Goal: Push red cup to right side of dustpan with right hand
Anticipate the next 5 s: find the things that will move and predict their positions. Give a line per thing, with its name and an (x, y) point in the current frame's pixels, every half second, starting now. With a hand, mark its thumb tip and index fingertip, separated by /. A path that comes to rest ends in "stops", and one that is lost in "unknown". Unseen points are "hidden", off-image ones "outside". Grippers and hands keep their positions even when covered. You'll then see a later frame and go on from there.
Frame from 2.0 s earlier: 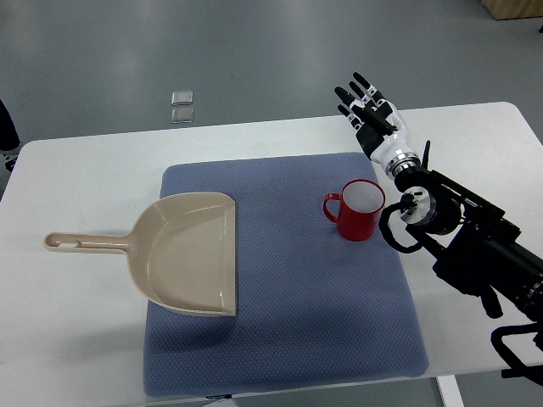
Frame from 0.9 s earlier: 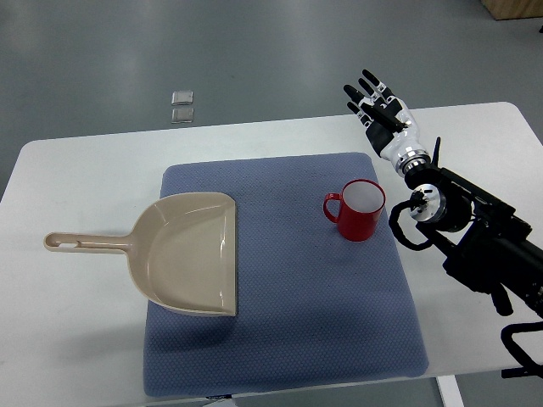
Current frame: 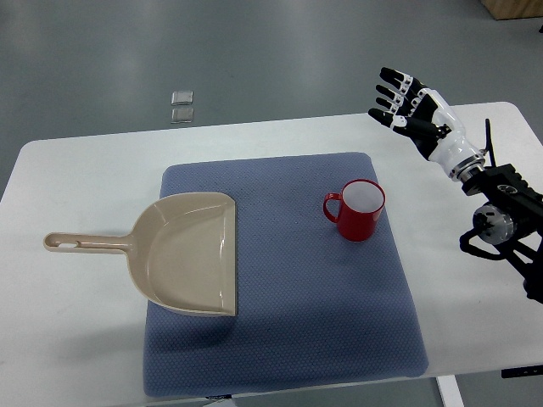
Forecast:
right robot hand: (370, 112)/(383, 70) (377, 156)/(381, 108) (380, 192)/(377, 139) (364, 200)/(364, 148) (358, 208)/(357, 155) (353, 211)/(352, 158) (347, 213)/(346, 159) (345, 217)/(343, 163) (341, 218)/(341, 165) (335, 220)/(338, 169) (331, 220)/(336, 169)

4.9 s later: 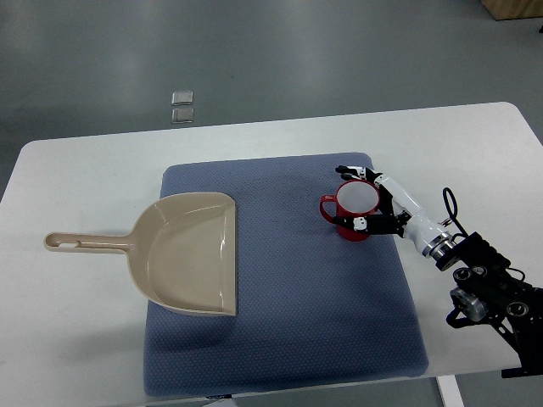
red cup: (354, 210) (353, 210) (347, 213) (339, 216) (326, 219) (315, 222) (306, 224) (296, 227) (294, 228) stops
right robot hand: (332, 220)/(336, 169) (330, 220)/(336, 170) (326, 221)/(332, 172) (318, 223)/(325, 175) (306, 225)/(313, 177) (295, 226)/(303, 179) (287, 228)/(295, 180) (278, 229)/(287, 181) (276, 231)/(284, 184) (274, 236)/(280, 188) (272, 238)/(278, 189)

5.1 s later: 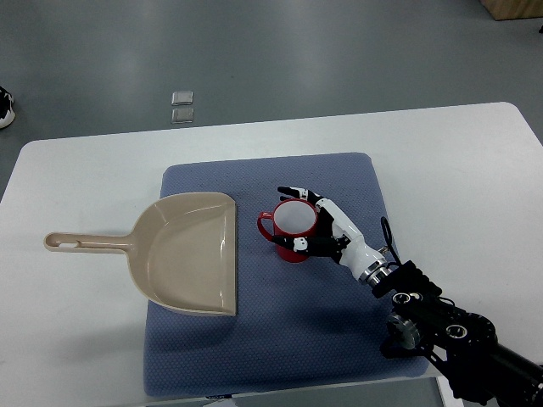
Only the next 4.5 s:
red cup: (292, 231) (292, 232) (288, 235) (269, 247) (263, 250) (257, 254) (253, 257) stops
right robot hand: (271, 238)/(277, 189) (270, 244)/(276, 194) (267, 249)/(273, 199) (255, 265)/(255, 213) (252, 266)/(251, 213) (249, 266)/(246, 212) (251, 258)/(247, 204) (269, 216)/(270, 166) (287, 173)/(292, 127) (350, 153)/(343, 105)

